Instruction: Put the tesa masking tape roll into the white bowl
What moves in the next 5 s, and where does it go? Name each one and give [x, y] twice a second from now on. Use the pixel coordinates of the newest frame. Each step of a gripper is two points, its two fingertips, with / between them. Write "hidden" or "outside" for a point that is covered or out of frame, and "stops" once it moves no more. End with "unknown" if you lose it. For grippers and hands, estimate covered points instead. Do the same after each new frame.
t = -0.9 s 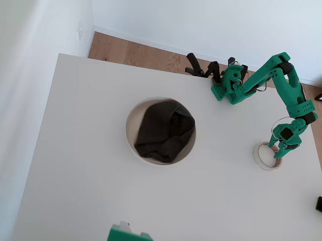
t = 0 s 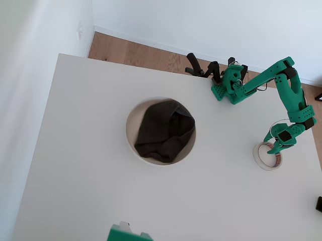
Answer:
masking tape roll: [268, 156] [268, 156] [268, 156] [268, 155] [271, 153] [275, 151] [279, 151] [254, 144] [210, 132] [165, 120] [151, 125]
gripper: [263, 143]/[266, 153] [264, 144]/[267, 155] [266, 144]/[269, 155] [265, 139]/[269, 150] [264, 139]/[266, 147] [265, 139]/[265, 140] [267, 141]/[268, 143] [261, 132]/[262, 134] [215, 116]/[215, 117] [171, 115]/[170, 116] [156, 123]/[154, 123]

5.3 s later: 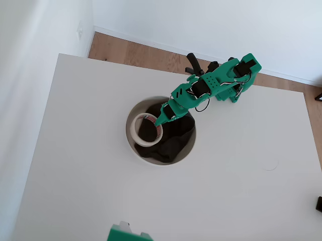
masking tape roll: [146, 130] [145, 137] stops
gripper: [158, 125]/[155, 126] [161, 127]/[154, 129] [164, 127]/[164, 127] [208, 131]/[208, 131] [266, 116]/[266, 116] [249, 118]/[249, 118] [240, 122]/[240, 122] [237, 121]/[237, 121] stops

